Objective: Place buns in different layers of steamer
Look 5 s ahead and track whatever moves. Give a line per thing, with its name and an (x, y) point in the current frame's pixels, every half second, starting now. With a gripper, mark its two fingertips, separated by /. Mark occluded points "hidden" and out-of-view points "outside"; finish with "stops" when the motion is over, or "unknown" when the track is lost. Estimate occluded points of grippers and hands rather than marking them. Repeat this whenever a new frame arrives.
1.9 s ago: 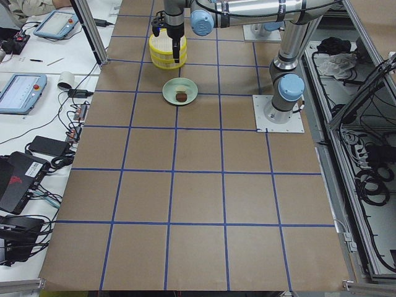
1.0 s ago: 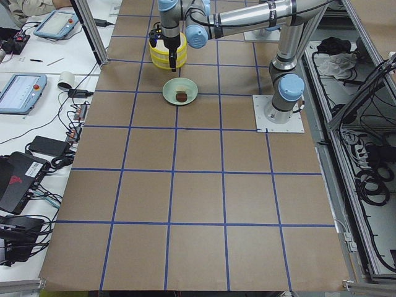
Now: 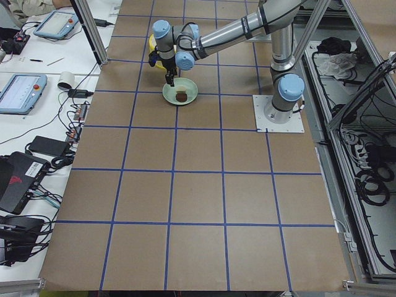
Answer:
white bun: (181, 90) (181, 90) (181, 90) (180, 88) (178, 87) (176, 78) (174, 65) (177, 58) (178, 59) stops
robot's left gripper: (174, 87)/(176, 77) (177, 91)/(180, 81) (178, 93)/(181, 83) (179, 93)/(181, 86) (177, 89)/(177, 87) (172, 80)/(172, 79) (171, 66)/(172, 65) (175, 59)/(175, 58) (178, 60)/(178, 59) stops
robot's right gripper: outside outside outside outside outside outside outside outside (168, 17)/(171, 9) (168, 31)/(170, 24) (169, 34)/(171, 28)

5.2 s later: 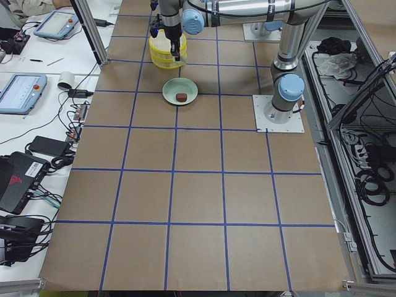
white bun: (180, 61) (177, 58) (173, 54) (171, 49) (170, 46) (168, 50) (168, 51) (168, 51) (168, 51) hidden hidden
yellow steamer layer: (168, 44) hidden hidden hidden (175, 1) (175, 3) (175, 3) (175, 1) (167, 18) (166, 31) (165, 40)
robot's left gripper: (178, 61)/(178, 60) (178, 62)/(178, 60) (171, 56)/(171, 55) (170, 48)/(170, 47) (167, 44)/(167, 42) (166, 47)/(166, 44) (163, 49)/(165, 38) (163, 56)/(165, 44) (163, 64)/(165, 52) (169, 80)/(171, 69) (177, 90)/(180, 78)
robot's right gripper: (170, 33)/(171, 31) (171, 25)/(171, 25) (173, 8)/(173, 8) outside outside outside outside outside (171, 9)/(171, 8) (169, 25)/(169, 25) (169, 31)/(169, 30)

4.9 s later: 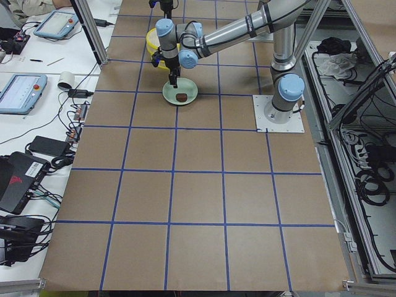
brown bun: (181, 97) (181, 97) (181, 97) (181, 97) (181, 97) (177, 90) (170, 80) (166, 57) (162, 38) stops
robot's left gripper: (176, 88)/(178, 77) (178, 95)/(181, 84) (179, 100)/(181, 89) (180, 101)/(181, 91) (180, 101)/(181, 93) (180, 99)/(180, 95) (169, 84)/(169, 82) (161, 54)/(161, 52) (161, 38)/(161, 36) (164, 37)/(164, 33) (165, 41)/(163, 29)
robot's right gripper: (169, 30)/(169, 29) (169, 31)/(170, 30) (170, 31)/(170, 31) (171, 32)/(171, 31) (171, 33)/(172, 31) (170, 22)/(172, 15) outside outside stops

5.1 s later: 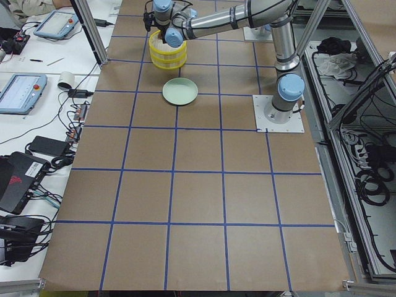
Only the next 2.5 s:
robot's left gripper: (164, 43)/(162, 29) (162, 54)/(162, 42) (169, 59)/(169, 49) (183, 61)/(183, 50) (189, 58)/(188, 46) (190, 57)/(189, 46)

